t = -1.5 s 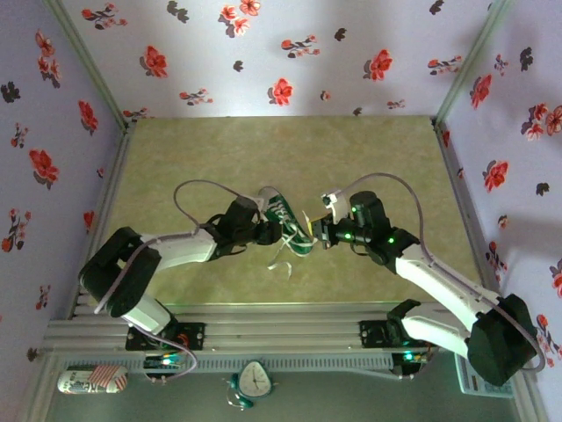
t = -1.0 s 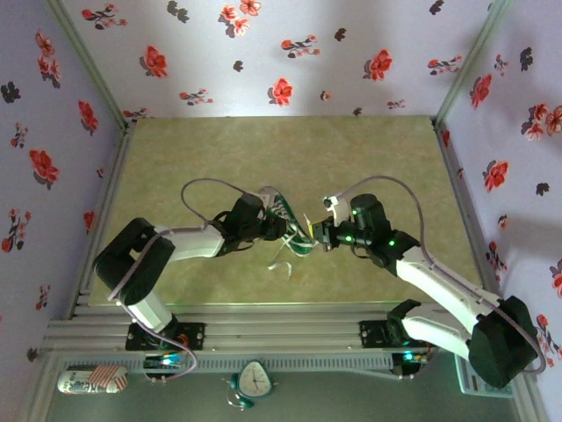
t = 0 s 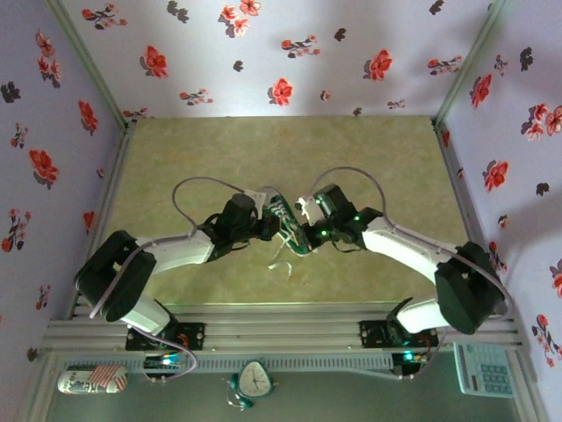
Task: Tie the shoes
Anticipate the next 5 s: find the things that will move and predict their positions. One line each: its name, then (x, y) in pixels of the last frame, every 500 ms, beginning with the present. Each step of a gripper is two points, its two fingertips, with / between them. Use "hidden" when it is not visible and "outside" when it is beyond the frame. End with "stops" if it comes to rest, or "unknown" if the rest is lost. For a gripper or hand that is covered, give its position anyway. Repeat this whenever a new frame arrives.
robot's left gripper: (280, 221)/(280, 221) (279, 222)/(280, 222) (280, 222)/(281, 222) (275, 224)/(282, 225) (262, 213)/(273, 214) (260, 213)/(269, 212) (269, 215)/(278, 215) (277, 213)/(284, 212) (278, 215)/(282, 215) (275, 215)/(277, 215) (275, 218)/(277, 218)
robot's right gripper: (296, 238)/(297, 238) (292, 234)/(292, 233) (284, 226)/(285, 226) (283, 225)/(283, 225) (276, 216)/(276, 216) (281, 221)/(282, 221) (295, 218)/(296, 218) (299, 225)/(300, 224) (300, 225)/(300, 225) (299, 229)/(300, 228) (289, 232)/(289, 232)

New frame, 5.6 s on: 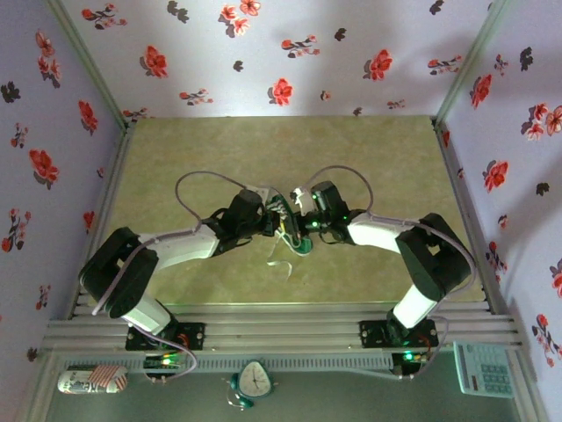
robot's left gripper: (277, 217)/(279, 217) (275, 219)/(280, 219) (269, 219)/(279, 220) (261, 210)/(271, 209) (264, 200)/(273, 198) (270, 200)/(277, 198) (271, 205)/(278, 203) (275, 208)/(281, 206) (277, 209)/(278, 208) (275, 210)/(276, 210) (275, 204)/(276, 204)

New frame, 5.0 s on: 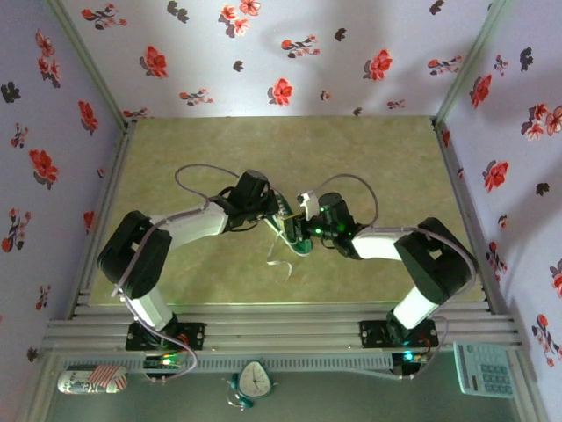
robot's left gripper: (275, 204)/(276, 204) (276, 202)/(276, 202) (282, 208)/(283, 209) (282, 206)/(282, 206) (281, 212)/(282, 212) (283, 226)/(284, 226) (277, 222)/(284, 226) (262, 218)/(271, 221) (237, 208)/(250, 207) (234, 214)/(246, 213) (233, 214)/(246, 213)
robot's right gripper: (283, 222)/(288, 219) (289, 221)/(295, 218) (291, 220)/(298, 216) (291, 216)/(298, 213) (291, 220)/(298, 217) (295, 221)/(302, 218) (298, 221)/(305, 218) (295, 212)/(303, 209) (283, 202)/(284, 202) (274, 212)/(274, 212) (273, 219)/(275, 218)

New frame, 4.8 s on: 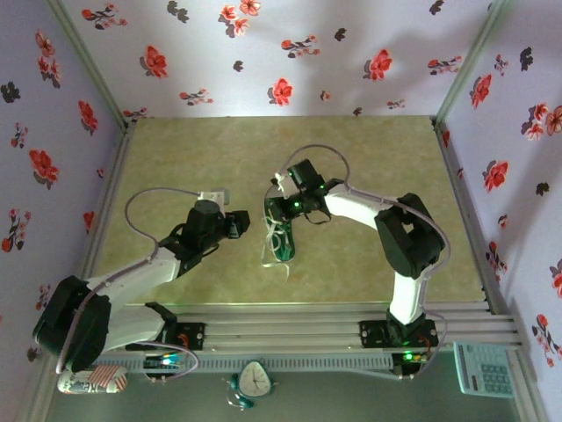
robot's left gripper: (233, 214)/(246, 213) (233, 215)/(246, 215) (246, 210)/(257, 208) (261, 211)/(268, 210) (255, 237)/(261, 237) (264, 241)/(271, 241) (268, 239)/(271, 239) (272, 233)/(272, 233) (271, 226)/(272, 226) (257, 231)/(268, 230) (255, 204)/(262, 203)
robot's right gripper: (272, 215)/(275, 214) (276, 222)/(278, 221) (279, 227)/(281, 226) stops

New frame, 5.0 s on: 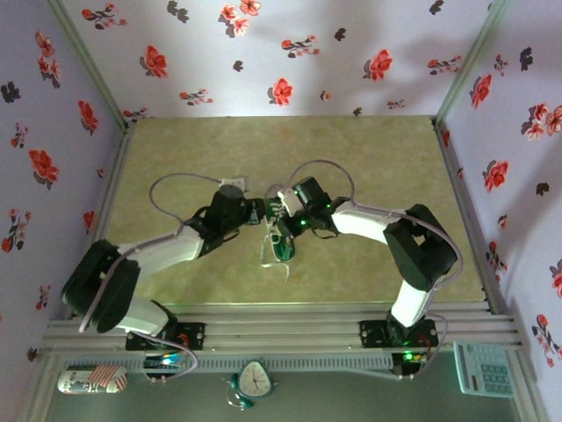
robot's left gripper: (256, 204)/(263, 203) (266, 208)/(276, 207) (268, 210)/(277, 209) (269, 216)/(278, 215) (274, 215)/(276, 215) (268, 209)/(268, 209) (258, 201)/(258, 201) (258, 200)/(259, 200) (264, 204)/(264, 204) (274, 212)/(275, 212) (275, 213)/(276, 214)
robot's right gripper: (279, 228)/(281, 227) (279, 228)/(280, 227) (279, 228)/(280, 227) (279, 228)/(280, 227) (279, 229)/(280, 227) (279, 229)/(280, 228) (279, 229)/(280, 228) (278, 228)/(280, 227) (282, 210)/(292, 206) (287, 191)/(294, 199) (280, 192)/(284, 201)

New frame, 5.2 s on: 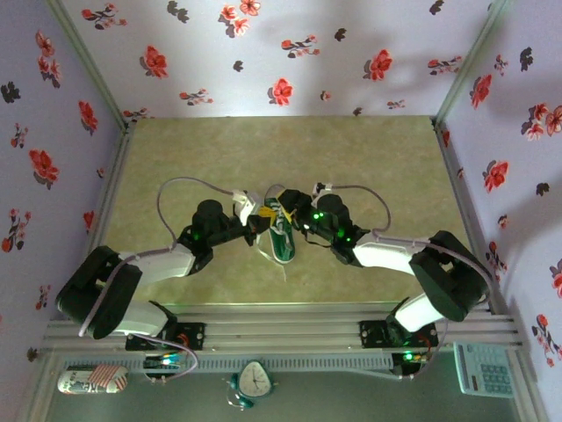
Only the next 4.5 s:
white shoelace: (274, 230) (274, 230) (274, 230) (275, 230) (278, 228) (278, 228) (278, 227) (277, 226) (277, 223) (280, 218)
robot's left gripper: (275, 213)/(276, 214) (275, 213)/(276, 213) (275, 213)/(276, 213) (263, 204)/(277, 218) (247, 224)/(263, 236) (256, 225)/(270, 235) (262, 233)/(269, 237) (258, 226)/(259, 226) (233, 217)/(233, 217) (213, 221)/(213, 221)
robot's right gripper: (278, 196)/(283, 206) (276, 201)/(278, 208) (275, 205)/(276, 207) (282, 208)/(282, 208) (299, 199)/(300, 200) (300, 194)/(301, 194) (301, 194)/(302, 194) (305, 197)/(305, 197) (321, 197)/(322, 198) (352, 200)/(353, 200)

